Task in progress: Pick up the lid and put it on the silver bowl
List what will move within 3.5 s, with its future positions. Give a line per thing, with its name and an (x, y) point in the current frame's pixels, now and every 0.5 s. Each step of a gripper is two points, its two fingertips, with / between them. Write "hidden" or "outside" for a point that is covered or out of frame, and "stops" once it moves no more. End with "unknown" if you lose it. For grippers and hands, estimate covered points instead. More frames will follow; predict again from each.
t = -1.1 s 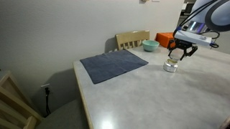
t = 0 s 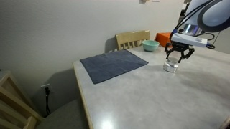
gripper: (178, 62)/(167, 59) (179, 61)/(168, 58) (179, 62)/(168, 58) (178, 62)/(167, 59) (179, 62)/(167, 58) (180, 61)/(165, 57) (175, 56)/(160, 51) (172, 50)/(158, 44)

